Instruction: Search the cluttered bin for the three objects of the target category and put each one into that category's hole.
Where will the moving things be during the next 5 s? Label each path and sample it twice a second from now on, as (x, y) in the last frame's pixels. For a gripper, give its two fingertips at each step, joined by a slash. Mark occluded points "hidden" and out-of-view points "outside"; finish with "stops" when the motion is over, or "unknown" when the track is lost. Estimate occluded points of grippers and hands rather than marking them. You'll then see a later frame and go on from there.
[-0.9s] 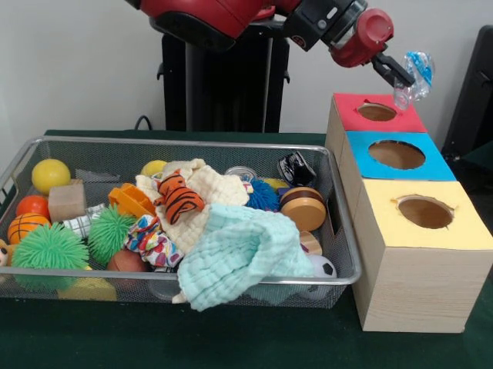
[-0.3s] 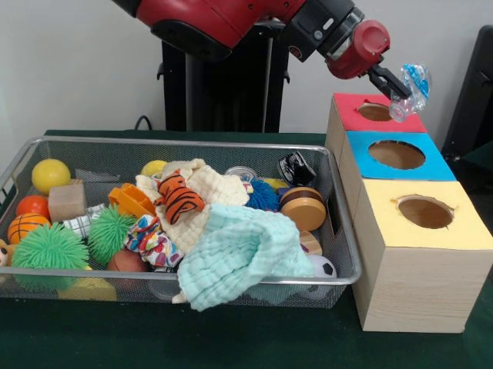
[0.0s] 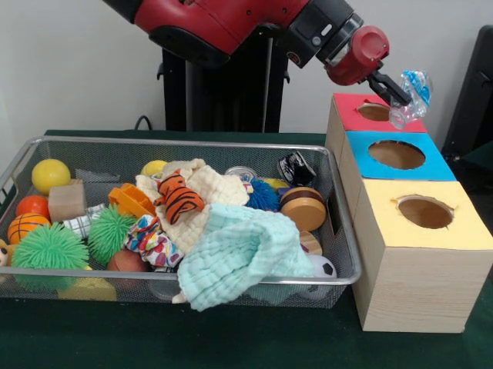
crushed clear plastic bottle with blue label: (412, 98) (407, 115) (401, 134) (401, 140) (402, 141) (402, 141) (403, 143) (406, 144) (404, 144) hidden hidden
gripper: (407, 98)/(410, 97) (403, 113)/(406, 111) (396, 134)/(399, 133) (395, 144)/(399, 143) (396, 144)/(400, 143) (397, 144)/(401, 143) (394, 147)/(402, 144) (392, 157)/(410, 154) (390, 158)/(408, 156) (384, 151)/(402, 151) (374, 139)/(392, 142)

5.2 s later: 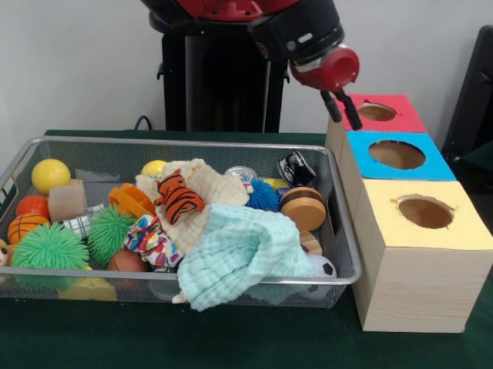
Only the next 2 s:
gripper: (342, 116)/(358, 121) (311, 106)/(323, 112) (329, 118)/(342, 124) (343, 124)/(357, 131) (341, 125)/(355, 132)

